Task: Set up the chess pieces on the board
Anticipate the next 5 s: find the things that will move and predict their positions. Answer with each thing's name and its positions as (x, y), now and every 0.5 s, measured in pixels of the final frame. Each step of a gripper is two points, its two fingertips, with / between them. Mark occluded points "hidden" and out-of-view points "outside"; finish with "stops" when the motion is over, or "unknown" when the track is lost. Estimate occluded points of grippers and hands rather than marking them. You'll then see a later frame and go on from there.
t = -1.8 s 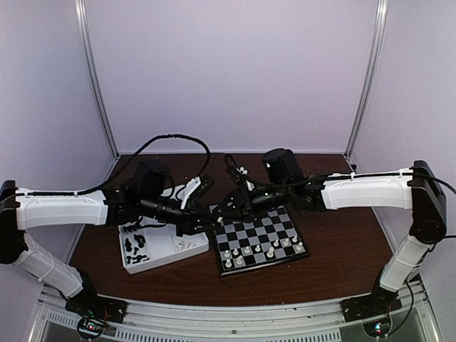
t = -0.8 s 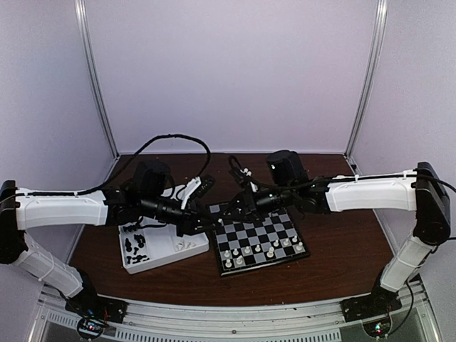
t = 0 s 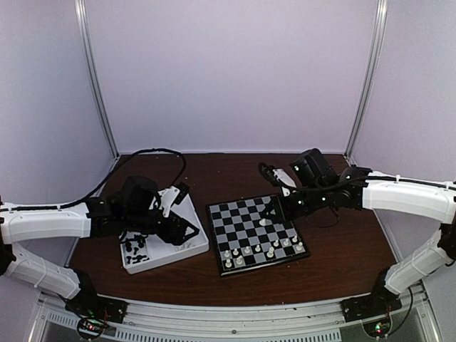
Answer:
white chess bishop: (263, 221) (264, 229) (264, 237) (265, 245) hidden hidden hidden hidden hidden hidden hidden
left gripper: (194, 236)/(199, 230) (189, 238)/(195, 232) (184, 241)/(190, 235) (179, 244)/(185, 237) (180, 242)/(186, 236) (180, 241)/(187, 234) (181, 241)/(187, 234) (182, 241)/(188, 234) (182, 241)/(189, 234) (183, 242)/(189, 236) (184, 245)/(190, 241)
right gripper: (264, 219)/(261, 215) (265, 228)/(262, 224) (266, 237)/(263, 233) (268, 246)/(264, 242) (260, 252)/(256, 248) (252, 258)/(248, 255) (252, 259)/(248, 256) (252, 260)/(248, 256) (253, 259)/(248, 255) (256, 258)/(249, 253) (262, 255)/(255, 249)

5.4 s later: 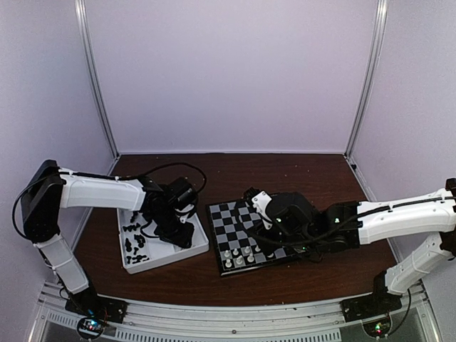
left gripper: (185, 248)/(191, 245) (186, 246)/(191, 243) (186, 243)/(191, 240) (186, 236)/(191, 233) (185, 229)/(190, 227) (181, 231)/(186, 230) (178, 238)/(183, 237) (179, 242)/(184, 239) (181, 241)/(186, 239) (182, 239)/(187, 237) (180, 235)/(186, 233)
right gripper: (266, 253)/(259, 247) (268, 253)/(261, 246) (270, 252)/(262, 246) (270, 252)/(263, 245) (270, 251)/(262, 245) (269, 249)/(261, 243) (272, 247)/(265, 240) (277, 246)/(270, 238) stops

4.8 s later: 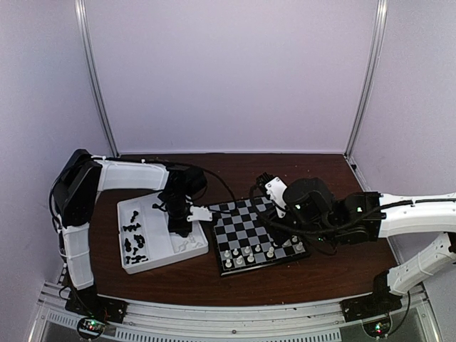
left gripper: (182, 237)/(187, 236) (178, 231)/(183, 229) (182, 230)/(188, 229) (178, 228)/(186, 222) (175, 224)/(181, 218) (183, 237)/(192, 234) (187, 246)/(197, 244) (187, 247)/(197, 245) (185, 243)/(194, 242) stops

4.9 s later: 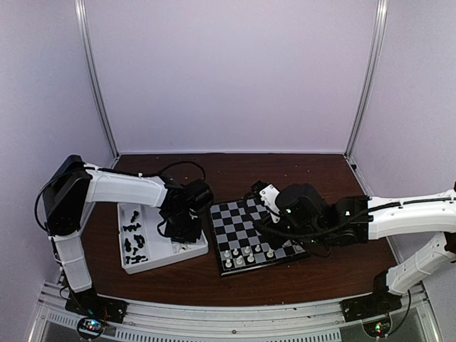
white chess queen: (185, 244) (183, 244) (180, 235) hidden (224, 222) (228, 228) (230, 234) hidden hidden (234, 219) (234, 219)
left gripper: (183, 243)/(192, 242) (182, 242)/(188, 242) (183, 227)/(188, 226) (203, 214)/(206, 209) (228, 219)/(229, 215) (231, 227)/(232, 222) (232, 232)/(234, 228) (236, 224)/(237, 220) (238, 219)/(239, 215) stops
right gripper: (274, 249)/(267, 241) (274, 249)/(267, 241) (266, 246)/(258, 238) (253, 230)/(246, 222) (259, 208)/(254, 202) (258, 217)/(253, 211) (254, 230)/(248, 224) (246, 233)/(241, 227) (242, 233)/(238, 226) (244, 226)/(240, 219) (244, 224)/(240, 216)

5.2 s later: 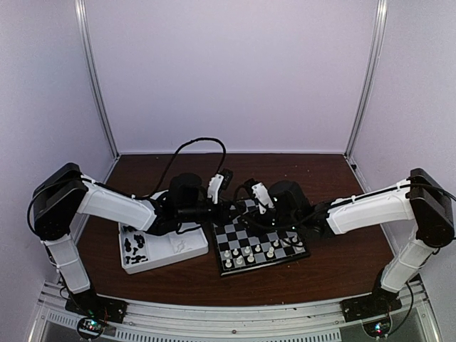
white chess queen: (234, 219) (236, 219) (238, 221) (235, 231) stops
left gripper: (237, 217)/(237, 213) (238, 217)/(239, 213) (240, 218)/(242, 214) (236, 230)/(238, 226) (236, 231)/(238, 227) (232, 228)/(238, 220) (229, 224)/(238, 218) (230, 225)/(239, 221) (232, 227)/(239, 223) (232, 228)/(238, 226) (235, 229)/(240, 228)
right gripper: (243, 224)/(239, 216) (246, 226)/(243, 218) (256, 230)/(250, 222) (259, 227)/(253, 218) (259, 227)/(253, 218) (260, 225)/(254, 217) (271, 219)/(266, 211) (280, 216)/(274, 207) stops

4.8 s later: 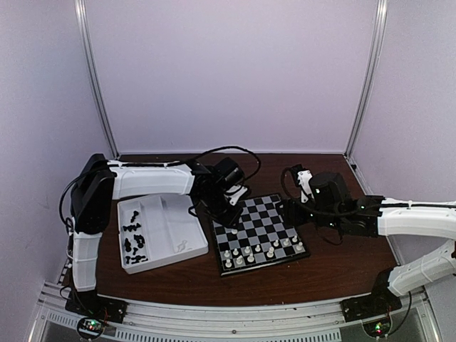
white chess queen: (234, 229) (239, 230) (249, 233) (259, 251) (262, 256) (266, 254) (264, 255) stops
left gripper: (232, 228)/(237, 227) (238, 231)/(243, 229) (247, 233)/(252, 231) (256, 251)/(261, 249) (260, 256)/(265, 254) (264, 254)/(269, 252) (262, 255)/(267, 253) (259, 255)/(264, 254) (259, 255)/(264, 254) (257, 256)/(265, 253) (255, 252)/(264, 249)
right gripper: (281, 215)/(276, 207) (281, 215)/(276, 207) (283, 215)/(277, 207) (290, 212)/(285, 203) stops

